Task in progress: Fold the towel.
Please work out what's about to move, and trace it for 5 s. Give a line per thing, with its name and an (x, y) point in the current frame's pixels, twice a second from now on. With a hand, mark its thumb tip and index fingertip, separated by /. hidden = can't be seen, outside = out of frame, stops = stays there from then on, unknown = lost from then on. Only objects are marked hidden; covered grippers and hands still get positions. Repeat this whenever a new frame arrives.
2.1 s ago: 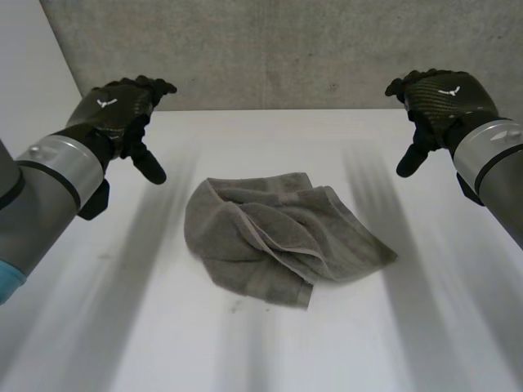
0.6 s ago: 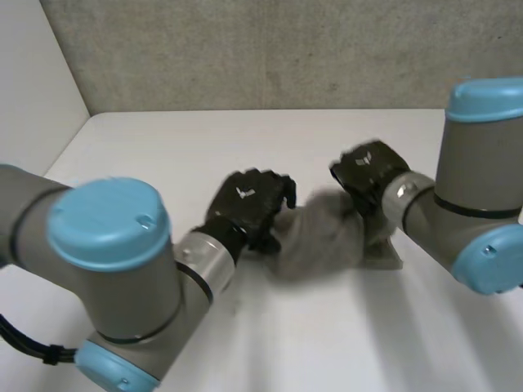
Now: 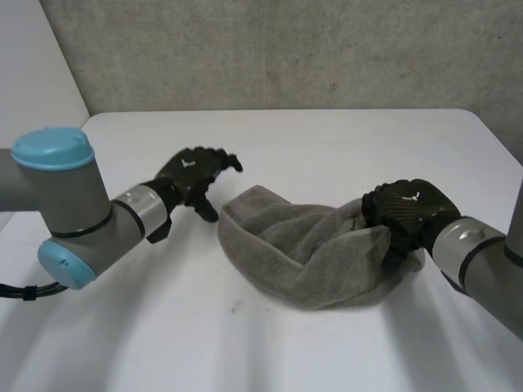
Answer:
gray towel: (317, 252) (316, 253) (315, 253) (277, 133) (254, 142) (258, 202) (260, 203) (261, 203) (262, 203) (264, 212) (267, 216)
left hand: (214, 219)/(240, 170) (221, 218)/(239, 187) (229, 217)/(239, 204) (166, 105)/(167, 78) (178, 168)/(186, 131) (178, 257)/(197, 208) (161, 268)/(182, 222) (168, 263)/(184, 233) (173, 242)/(180, 229) (114, 232)/(123, 219) (132, 210)/(140, 192)
right hand: (387, 264)/(367, 222) (378, 257)/(362, 229) (369, 251)/(358, 235) (396, 122)/(389, 98) (381, 159)/(371, 138) (372, 234)/(360, 215) (388, 229)/(377, 210) (392, 228)/(381, 210) (391, 229)/(380, 212) (403, 253)/(389, 238) (382, 225)/(371, 208)

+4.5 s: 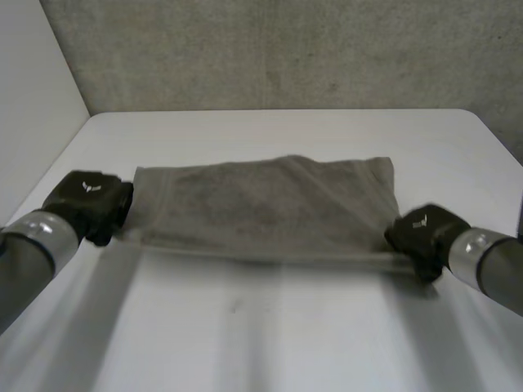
gray towel: (264, 212) (267, 216) (270, 220) (272, 220) (273, 219) (275, 217) (292, 219) (333, 221) (297, 225) (297, 225) (292, 219)
left hand: (114, 232)/(123, 219) (132, 210)/(140, 192) (149, 189)/(157, 165) (153, 199)/(162, 165) (153, 217)/(165, 171) (153, 235)/(167, 177) (146, 237)/(163, 174) (129, 214)/(146, 140) (136, 218)/(156, 145) (226, 230)/(246, 161) (213, 256)/(230, 185)
right hand: (403, 253)/(389, 238) (382, 225)/(371, 208) (361, 196)/(353, 178) (378, 197)/(372, 179) (405, 206)/(400, 188) (432, 215)/(429, 196) (445, 200)/(439, 179) (445, 126)/(431, 96) (213, 237)/(195, 216) (375, 252)/(358, 194) (378, 214)/(364, 183)

